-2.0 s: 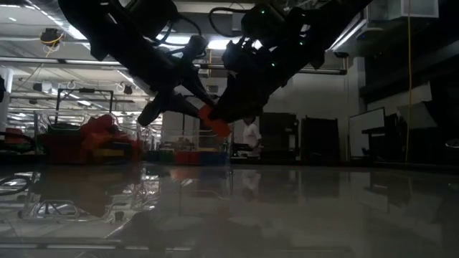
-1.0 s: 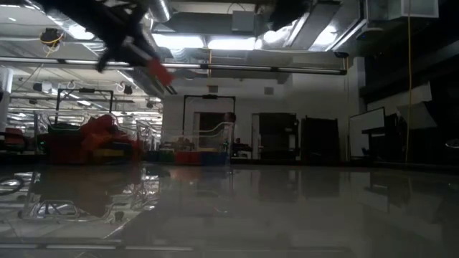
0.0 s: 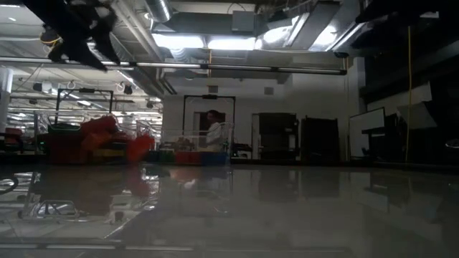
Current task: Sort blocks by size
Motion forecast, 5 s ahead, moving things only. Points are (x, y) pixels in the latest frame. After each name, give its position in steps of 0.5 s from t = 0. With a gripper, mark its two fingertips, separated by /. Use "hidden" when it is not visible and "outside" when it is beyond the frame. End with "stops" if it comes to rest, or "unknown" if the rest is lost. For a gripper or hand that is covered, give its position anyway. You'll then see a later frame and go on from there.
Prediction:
orange toy block: (140, 148) (173, 161) (180, 164) (180, 164) (180, 164) (178, 164) (177, 155) (168, 118) (126, 78) (110, 84) (103, 93)
robot's left gripper: (107, 71)/(119, 65) (92, 52)/(98, 39) (146, 71)/(146, 57) (175, 103)/(172, 98) (194, 140)/(188, 143) (190, 163)/(183, 167) (178, 170)/(176, 171) (194, 116)/(195, 115) (123, 79)/(128, 80) (113, 89)/(120, 92) (102, 95)/(109, 99)
robot's right gripper: (357, 17)/(353, 41) (361, 5)/(356, 32) (329, 33)/(327, 57) (317, 37)/(317, 61) (322, 29)/(318, 55) (327, 25)/(320, 52) (328, 25)/(321, 53) (350, 17)/(338, 45) (362, 43)/(346, 68) (370, 48)/(351, 70) (370, 47)/(351, 70)

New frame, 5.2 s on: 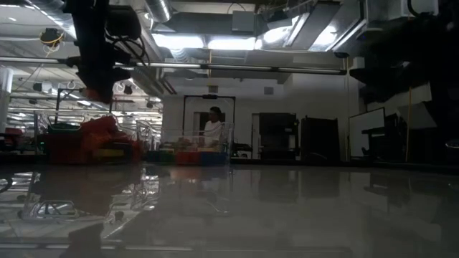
orange toy block: (99, 95) (101, 103) (102, 111) (103, 113) (103, 113) (103, 113) (103, 114) (104, 118) stops
robot's left gripper: (99, 99)/(106, 103) (99, 103)/(105, 107) (103, 118)/(109, 122) (103, 118)/(109, 123) (103, 118)/(109, 123) (103, 118)/(109, 123) (104, 118)/(111, 122) (109, 118)/(118, 124) (114, 106)/(126, 110) (125, 53)/(124, 35) (122, 54)/(107, 30)
robot's right gripper: (370, 47)/(351, 70) (370, 52)/(352, 75) (370, 63)/(353, 85) (370, 60)/(352, 80) (366, 68)/(351, 84) (365, 87)/(352, 100) stops

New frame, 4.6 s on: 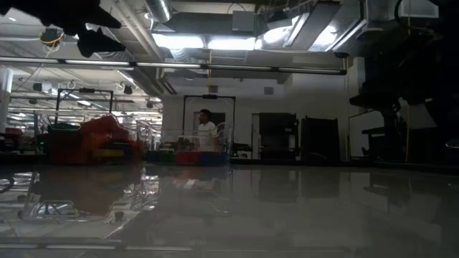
robot's left gripper: (125, 50)/(121, 30) (121, 59)/(105, 35) (118, 52)/(88, 27) (113, 52)/(78, 30) (113, 53)/(78, 30) (113, 53)/(78, 30) (113, 53)/(78, 30) (113, 53)/(78, 30) (113, 53)/(78, 31) (123, 61)/(100, 47) (127, 69)/(112, 57)

